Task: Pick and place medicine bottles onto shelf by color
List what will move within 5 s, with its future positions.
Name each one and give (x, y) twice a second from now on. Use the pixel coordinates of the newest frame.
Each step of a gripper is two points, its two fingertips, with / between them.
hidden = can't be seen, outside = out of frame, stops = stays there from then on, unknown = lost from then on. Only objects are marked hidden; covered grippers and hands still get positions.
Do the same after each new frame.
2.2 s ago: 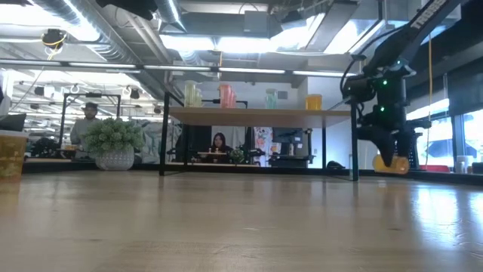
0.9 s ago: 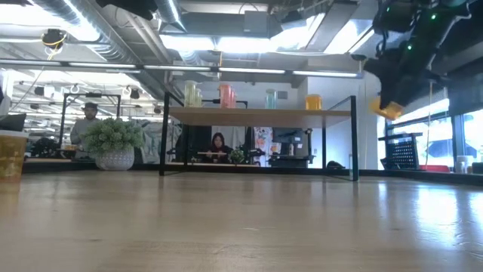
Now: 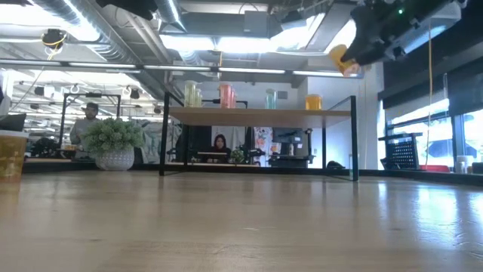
orange medicine bottle: (344, 60) (329, 36) (322, 39) (315, 54) (310, 76) (308, 88) (307, 88) stops
robot's left gripper: (154, 16)/(157, 9) (155, 16)/(157, 8) (155, 16)/(158, 8) (155, 16)/(157, 8) (154, 17)/(157, 9) (154, 17)/(157, 9) (164, 6)/outside (195, 3)/outside (236, 28)/(237, 25) (270, 33)/(270, 30) (277, 34)/(276, 31)
robot's right gripper: (341, 62)/(350, 67) (328, 39)/(334, 46) (320, 37)/(327, 46) (308, 55)/(316, 63) (305, 76)/(315, 82) (304, 93)/(316, 96) (307, 94)/(318, 97) (302, 93)/(313, 96) stops

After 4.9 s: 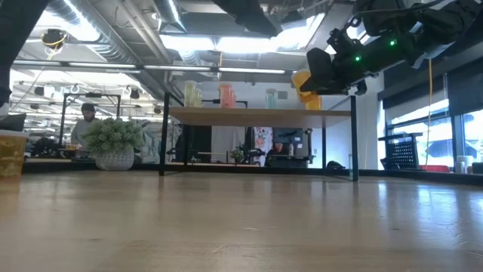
orange medicine bottle: (305, 85) (304, 85) (304, 85) (304, 83) (303, 82) (304, 82) (304, 81) (304, 81) (304, 81) (303, 79) (302, 75)
robot's left gripper: (277, 33)/(277, 31) (275, 38)/(275, 36) (278, 34)/(279, 33) (285, 27)/(285, 25) (280, 32)/(279, 33) (267, 42)/(264, 46) (267, 40)/(260, 48) (267, 40)/(259, 48) (267, 40)/(259, 48) (271, 37)/(265, 45) (284, 26)/(283, 29)
robot's right gripper: (301, 90)/(311, 93) (301, 90)/(311, 93) (300, 89)/(311, 92) (300, 87)/(310, 90) (300, 87)/(310, 90) (300, 87)/(310, 90) (300, 86)/(311, 89) (300, 85)/(311, 88) (300, 85)/(310, 88) (299, 85)/(310, 87) (297, 80)/(307, 81)

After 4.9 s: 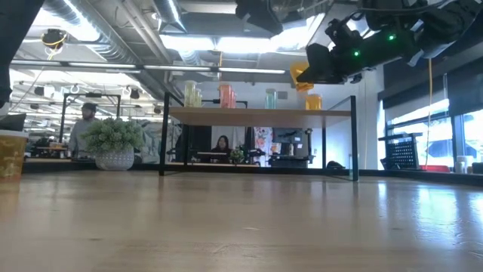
orange medicine bottle: (302, 76) (302, 75) (301, 75) (300, 75) (299, 75) (297, 75) (297, 76) (305, 77) (323, 77) (329, 88) (331, 96)
robot's left gripper: (282, 28)/(281, 31) (294, 33)/(295, 32) (297, 47)/(299, 44) (294, 54)/(298, 48) (297, 58)/(301, 56) (291, 65)/(297, 60) (293, 62)/(298, 57) (285, 43)/(291, 41) (280, 42)/(286, 41) (278, 46)/(283, 45) (275, 49)/(280, 48)
robot's right gripper: (297, 81)/(307, 82) (297, 80)/(307, 81) (297, 80)/(307, 80) (296, 80)/(305, 79) (296, 80)/(305, 79) (296, 81)/(305, 80) (296, 80)/(305, 79) (301, 81)/(311, 82) (316, 76)/(329, 78) (323, 89)/(338, 91) (325, 99)/(340, 99)

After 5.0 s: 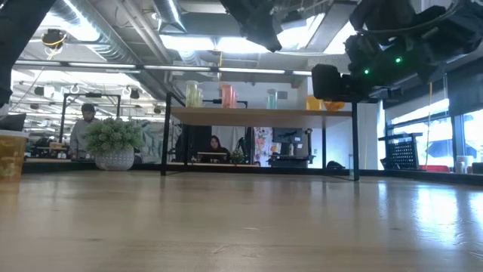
orange medicine bottle: (331, 96) (326, 99) (324, 99) (322, 99) (319, 97) (326, 98) stops
robot's left gripper: (275, 49)/(280, 48) (277, 49)/(281, 47) (278, 49)/(282, 46) (276, 50)/(280, 48) (276, 51)/(279, 49) (276, 51)/(279, 49) (273, 54)/(277, 51) (270, 56)/(274, 54) (249, 40)/(253, 35) (215, 18)/(220, 13) (201, 4)/outside
robot's right gripper: (325, 99)/(340, 99) (320, 102)/(335, 103) (318, 103)/(333, 105) (316, 104)/(331, 106) (311, 100)/(328, 103) (321, 88)/(339, 86) (317, 83)/(336, 80) (316, 53)/(334, 51) (340, 11)/(358, 12) outside outside

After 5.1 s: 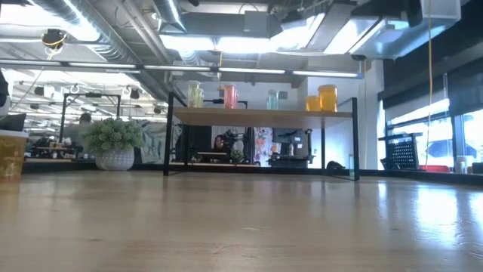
robot's left gripper: (199, 4)/outside (199, 3)/outside (199, 3)/outside (199, 3)/outside (199, 3)/outside (199, 3)/outside (198, 3)/outside (172, 14)/(180, 8) (150, 23)/(165, 13) (134, 30)/(151, 21) (130, 23)/(147, 14)
robot's right gripper: outside/(351, 12) (326, 50)/(337, 60) (322, 85)/(334, 91) (323, 92)/(333, 95) (324, 95)/(333, 96) (324, 97)/(333, 96) (319, 101)/(328, 100) (313, 72)/(321, 74) (307, 27)/(308, 35) (336, 11)/(336, 21) (344, 31)/(348, 41)

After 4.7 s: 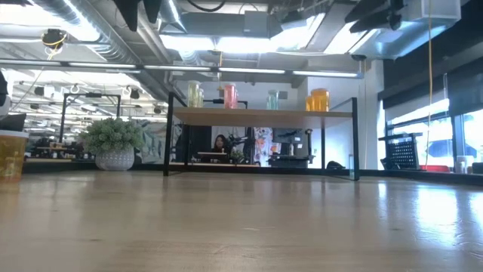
robot's left gripper: (135, 30)/(152, 22) (102, 25)/(120, 16) (76, 23)/(94, 14) (80, 23)/(97, 13) (80, 23)/(98, 14) (83, 22)/(101, 12) (89, 21)/(107, 10) (97, 20)/(115, 8) (99, 21)/(116, 9) stops
robot's right gripper: (344, 22)/(348, 31) (342, 33)/(347, 42) (349, 50)/(360, 59) (356, 101)/(373, 106) (352, 132)/(369, 137) (346, 134)/(362, 141) (360, 136)/(367, 139) (363, 138)/(362, 139) (360, 149)/(360, 148) (353, 150)/(355, 148) (352, 150)/(356, 150)

